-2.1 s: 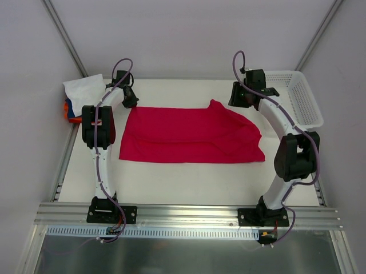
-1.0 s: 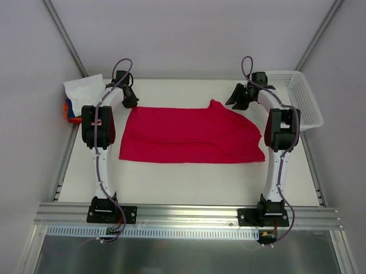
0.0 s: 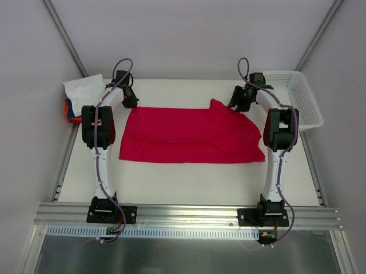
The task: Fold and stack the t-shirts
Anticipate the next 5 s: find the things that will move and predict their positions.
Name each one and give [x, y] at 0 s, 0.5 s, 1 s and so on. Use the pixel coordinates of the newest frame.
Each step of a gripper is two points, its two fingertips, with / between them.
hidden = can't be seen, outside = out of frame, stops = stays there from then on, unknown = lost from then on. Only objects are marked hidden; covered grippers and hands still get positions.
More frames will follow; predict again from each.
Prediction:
crimson t-shirt: [192, 136] [192, 136] [192, 136] [192, 136] [192, 135] [193, 135] [192, 137] [192, 139] [192, 142] [192, 147] [192, 147]
robot's left gripper: [135, 106]/[136, 106] [136, 106]/[136, 106] [136, 106]/[137, 106] [136, 107]/[136, 106] [136, 107]/[137, 106] [137, 107]/[137, 107] [134, 105]/[134, 105] [130, 112]/[131, 112] [127, 123]/[127, 122] [126, 135]/[126, 135] [126, 144]/[126, 144]
robot's right gripper: [228, 108]/[236, 110] [228, 109]/[235, 111] [229, 110]/[235, 112] [231, 112]/[235, 112] [234, 114]/[234, 114] [236, 109]/[236, 109] [240, 107]/[240, 107] [244, 114]/[244, 114] [250, 126]/[250, 126] [255, 142]/[255, 142] [256, 152]/[256, 152]

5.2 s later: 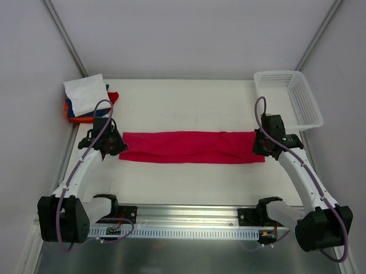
robot's left gripper: [126, 148]/[126, 148] [116, 157]/[133, 147] [119, 149]/[136, 140] [129, 148]/[135, 145] stops
robot's right gripper: [255, 151]/[255, 151] [250, 149]/[251, 149] [233, 143]/[234, 143] [229, 142]/[231, 142] [226, 141]/[230, 141] [225, 130]/[233, 130] [228, 136]/[235, 136] [230, 141]/[230, 141] [234, 142]/[234, 142] [235, 155]/[235, 155] [229, 159]/[240, 159]

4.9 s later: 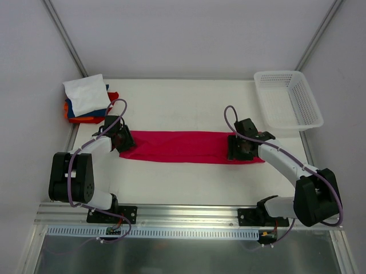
robot's left gripper: [129, 147]/[135, 144] [129, 147]/[136, 144] [126, 141]/[131, 138] [124, 144]/[126, 143] [124, 142]/[126, 141] [125, 141]/[126, 140] [125, 139]/[126, 139] [125, 137]/[125, 137] [124, 137]/[126, 136] [126, 137]/[126, 137] [119, 135]/[132, 130]
robot's right gripper: [229, 159]/[240, 159] [225, 140]/[238, 140] [217, 144]/[229, 144] [215, 144]/[226, 143] [215, 143]/[225, 143] [215, 143]/[225, 143] [215, 143]/[224, 143] [214, 143]/[224, 143] [213, 143]/[223, 143] [212, 145]/[221, 144] [212, 150]/[223, 150]

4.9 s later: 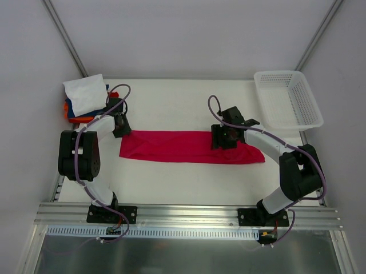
crimson t-shirt: [192, 147] [192, 147] [192, 147] [191, 147] [191, 146] [192, 145] [194, 142] [197, 140] [202, 143] [204, 149] [204, 151]
robot's left gripper: [123, 135]/[128, 134] [126, 132]/[143, 126] [139, 136]/[157, 132] [139, 145]/[157, 140] [141, 147]/[158, 143] [145, 155]/[163, 153] [153, 162]/[172, 161] [164, 165]/[183, 167] [193, 177]/[211, 182] [208, 191]/[226, 198] [215, 198]/[233, 205]
robot's right gripper: [212, 149]/[222, 148] [211, 151]/[223, 151] [210, 151]/[222, 151] [204, 151]/[216, 152] [201, 146]/[212, 149] [201, 137]/[212, 140] [198, 126]/[209, 129] [196, 122]/[208, 124] [194, 120]/[205, 123] [191, 117]/[202, 120] [188, 119]/[198, 121]

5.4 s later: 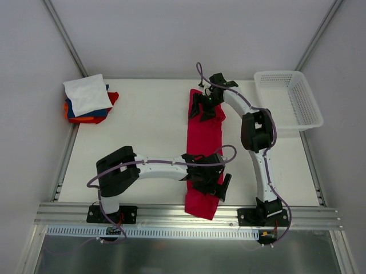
crimson t-shirt: [204, 153] [204, 153] [204, 153] [204, 153] [204, 153] [201, 151] [196, 146] stops
robot's left gripper: [206, 192]/[224, 199] [192, 152]/[211, 157] [188, 121]/[206, 124] [207, 107]/[222, 108] [203, 111]/[216, 108] [194, 107]/[208, 103] [183, 103]/[197, 99] [187, 104]/[201, 101] [184, 146]/[201, 145] [169, 173]/[186, 172] [180, 195]/[197, 195]
robot's right gripper: [190, 119]/[201, 121] [205, 102]/[219, 102] [235, 115]/[253, 115] [247, 116]/[266, 118] [248, 117]/[267, 119] [249, 117]/[269, 119] [248, 118]/[268, 119] [240, 134]/[255, 135] [230, 155]/[249, 155] [234, 169]/[239, 170] [225, 181]/[233, 182]

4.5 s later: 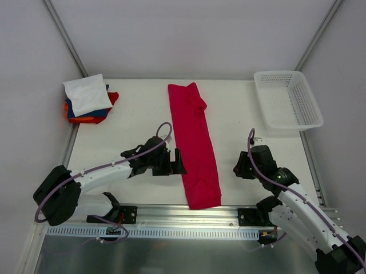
crimson t-shirt: [196, 146] [196, 146] [196, 146] [196, 146] [196, 146] [196, 146] [195, 146] [194, 145] [193, 140] [192, 132] [191, 125]
robot's left gripper: [169, 173]/[186, 172] [180, 195]/[197, 195] [183, 201]/[198, 199] [187, 200]/[203, 198] [188, 202]/[203, 200] [188, 204]/[199, 202] [189, 204]/[190, 203] [189, 203]/[189, 203] [187, 192]/[188, 192] [186, 170]/[186, 170] [186, 156]/[187, 156]
robot's right gripper: [234, 170]/[239, 170] [225, 181]/[233, 182] [217, 190]/[228, 190] [217, 187]/[229, 186] [216, 194]/[227, 193] [213, 194]/[219, 193] [214, 193]/[214, 193] [214, 192]/[214, 192] [214, 181]/[214, 181] [216, 164]/[216, 164] [216, 152]/[216, 152]

